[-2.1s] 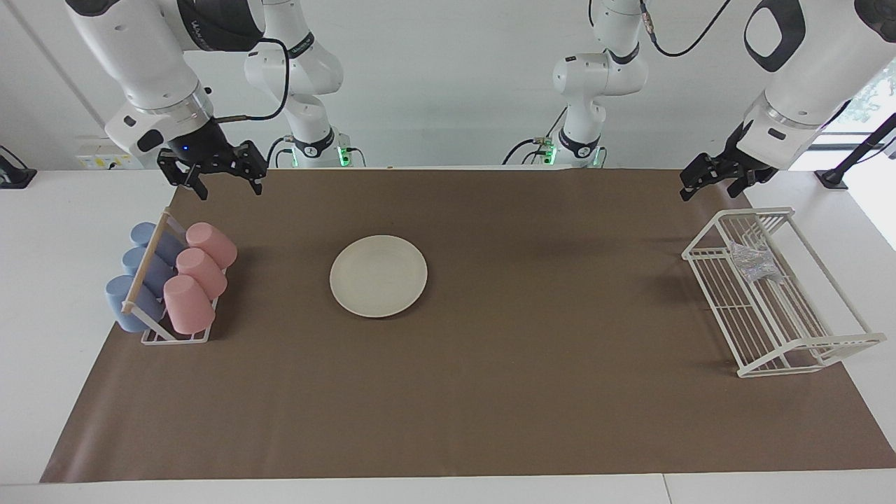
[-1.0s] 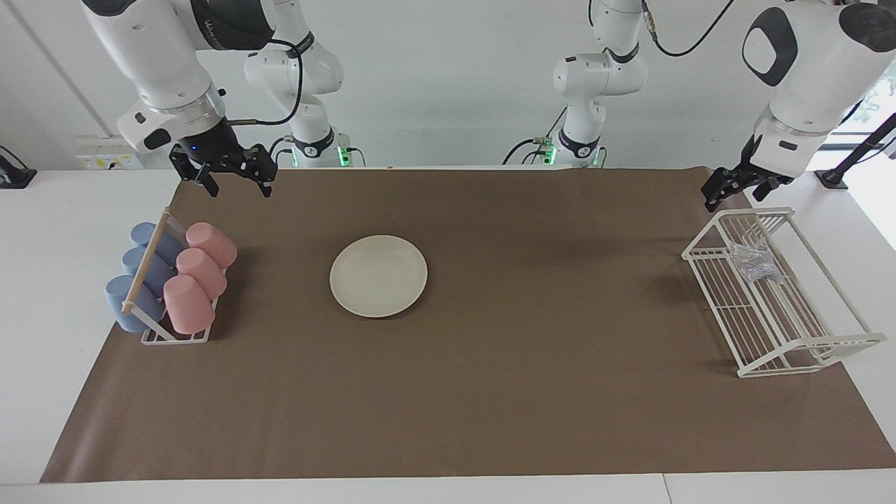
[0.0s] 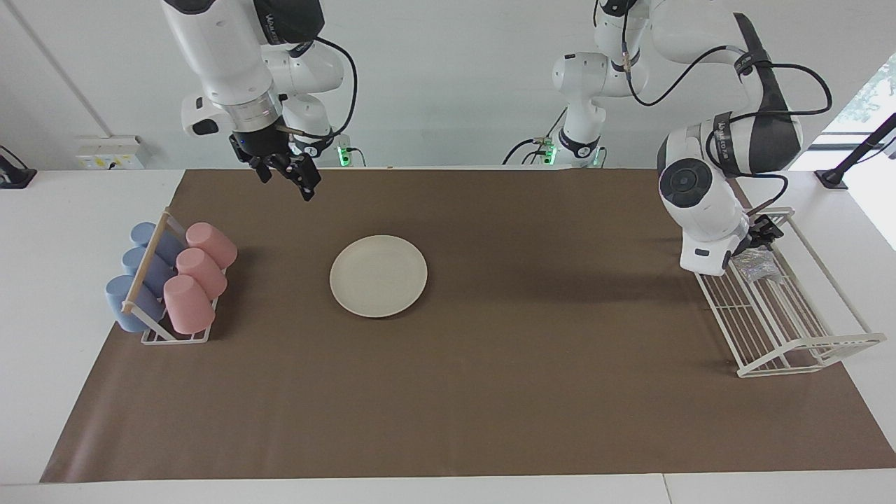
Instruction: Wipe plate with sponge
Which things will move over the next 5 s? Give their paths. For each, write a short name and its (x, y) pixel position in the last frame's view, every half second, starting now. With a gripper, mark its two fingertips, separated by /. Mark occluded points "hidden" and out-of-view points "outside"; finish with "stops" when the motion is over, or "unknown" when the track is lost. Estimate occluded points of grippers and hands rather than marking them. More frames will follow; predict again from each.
silvery mesh sponge: (755, 262) (755, 262) (756, 262) (758, 263) (745, 249) (697, 194) (661, 172) (590, 155) (559, 154) (543, 157) (539, 158)
robot's left gripper: (722, 269)/(767, 246) (726, 273)/(769, 249) (736, 269)/(763, 255) (750, 263)/(752, 261) (739, 238)/(740, 236) (700, 187)/(701, 186) (656, 161)/(657, 161) (605, 146)/(605, 147) (571, 150)/(570, 152) (551, 153)/(551, 154) (551, 152)/(551, 154)
robot's right gripper: (268, 181)/(308, 198) (306, 172)/(336, 196) (327, 166)/(350, 196) (385, 172)/(406, 207) (402, 160)/(425, 194) (413, 155)/(431, 190) (462, 158)/(474, 191) (470, 158)/(481, 189) (504, 153)/(509, 184) (527, 145)/(531, 174) (523, 145)/(526, 174)

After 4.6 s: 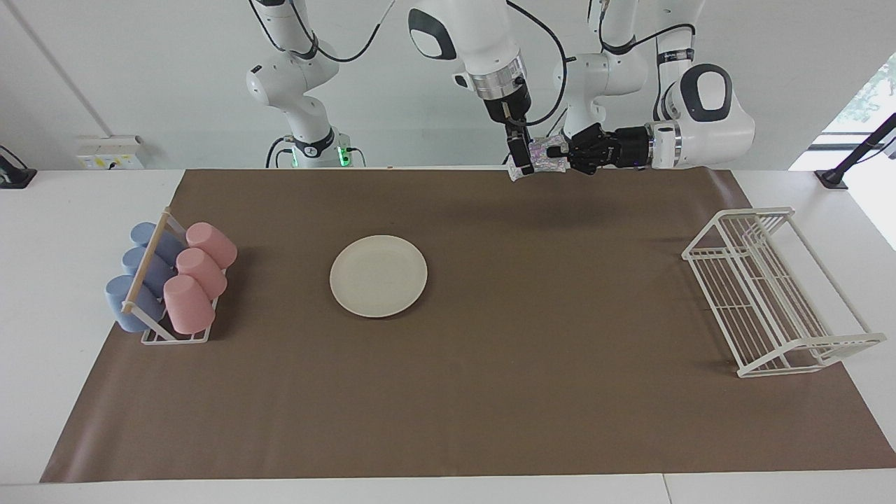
silvery mesh sponge: (539, 158) (539, 158) (538, 158) (536, 158) (526, 163) (455, 217) (395, 253) (389, 256) (363, 269) (390, 268) (379, 275)
robot's left gripper: (551, 152)/(551, 154) (551, 152)/(551, 154) (551, 152)/(551, 154) (547, 151)/(547, 152) (543, 140)/(546, 162) (579, 152)/(591, 176) (618, 173)/(638, 187) (623, 177)/(646, 188) stops
robot's right gripper: (527, 145)/(531, 174) (523, 145)/(526, 174) (530, 151)/(534, 173) (530, 163)/(532, 166) (521, 169)/(522, 171) (442, 231)/(444, 234) (388, 258)/(389, 261) (364, 270)/(366, 272) (353, 276)/(355, 278) (400, 268)/(402, 271) (369, 282)/(371, 284)

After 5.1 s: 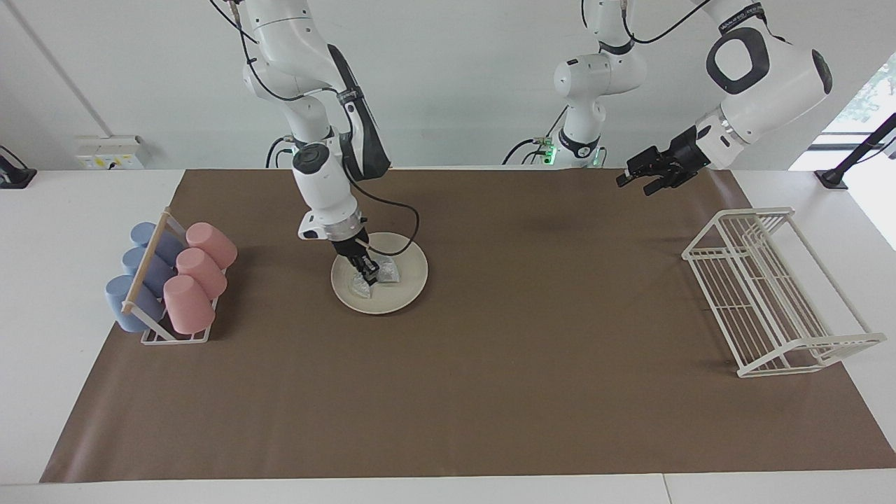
silvery mesh sponge: (375, 277) (374, 279) (402, 267) (415, 236) (414, 187) (426, 169) stops
robot's left gripper: (621, 184)/(646, 191) (620, 184)/(645, 192) (620, 185)/(645, 192) (619, 185)/(644, 192) (613, 182)/(634, 191) (595, 161)/(604, 178) (537, 143)/(543, 165) (469, 138)/(478, 161) (444, 142)/(457, 165) (441, 146)/(452, 168) (432, 158)/(434, 161)
robot's right gripper: (355, 287)/(357, 289) (365, 284)/(367, 286) (398, 271)/(400, 273) (410, 242)/(413, 244) (402, 183)/(404, 186) (423, 174)/(424, 177) stops

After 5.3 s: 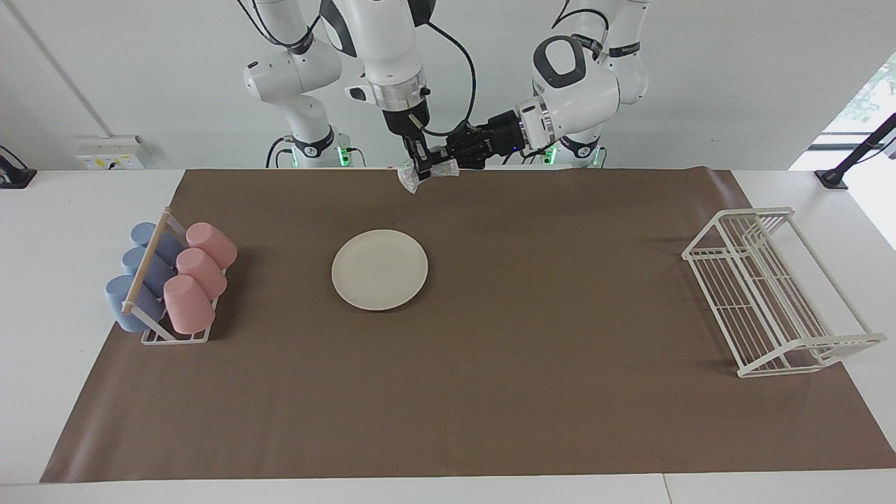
silvery mesh sponge: (427, 172) (434, 179) (459, 196) (529, 205) (600, 190) (666, 179) (730, 171) (781, 195) (784, 238) (772, 255) (761, 256)
robot's left gripper: (433, 159)/(434, 161) (434, 163)/(436, 165) (464, 189)/(466, 191) (535, 200)/(536, 201) (609, 177)/(611, 178) (671, 166)/(675, 166) (736, 157)/(740, 156) (784, 185)/(788, 184) (780, 237)/(783, 236) (758, 247)/(761, 246) (749, 251)/(752, 249)
robot's right gripper: (422, 173)/(426, 179) (412, 161)/(433, 184) (329, 192)/(367, 204) (271, 209)/(316, 210) (234, 207)/(283, 204) (229, 203)/(279, 200) (225, 196)/(275, 194) (213, 201)/(263, 200) (179, 206)/(231, 204) (168, 201)/(221, 199) (168, 201)/(221, 199)

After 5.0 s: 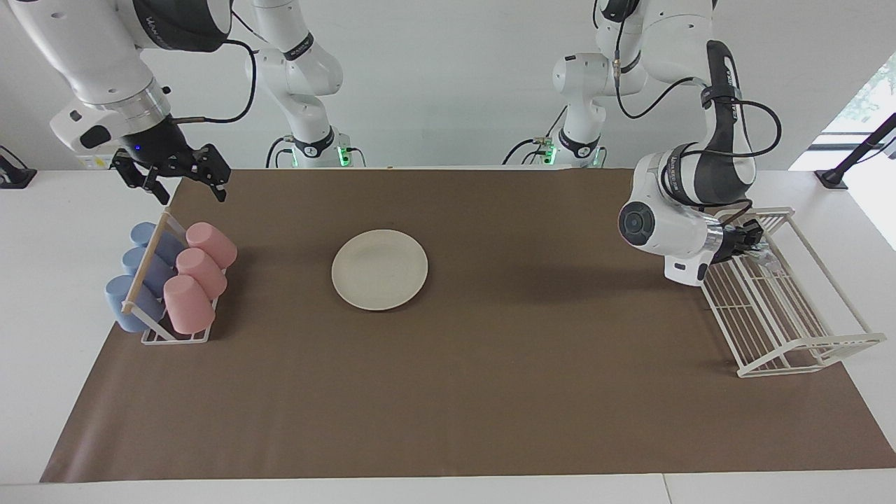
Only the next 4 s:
robot's left gripper: (749, 251)/(752, 249) (744, 256)/(749, 253) (726, 267)/(760, 244) (717, 266)/(756, 239) (717, 247)/(757, 222) (697, 190)/(738, 174) (673, 182)/(711, 170) (673, 186)/(711, 175) (678, 185)/(718, 176)

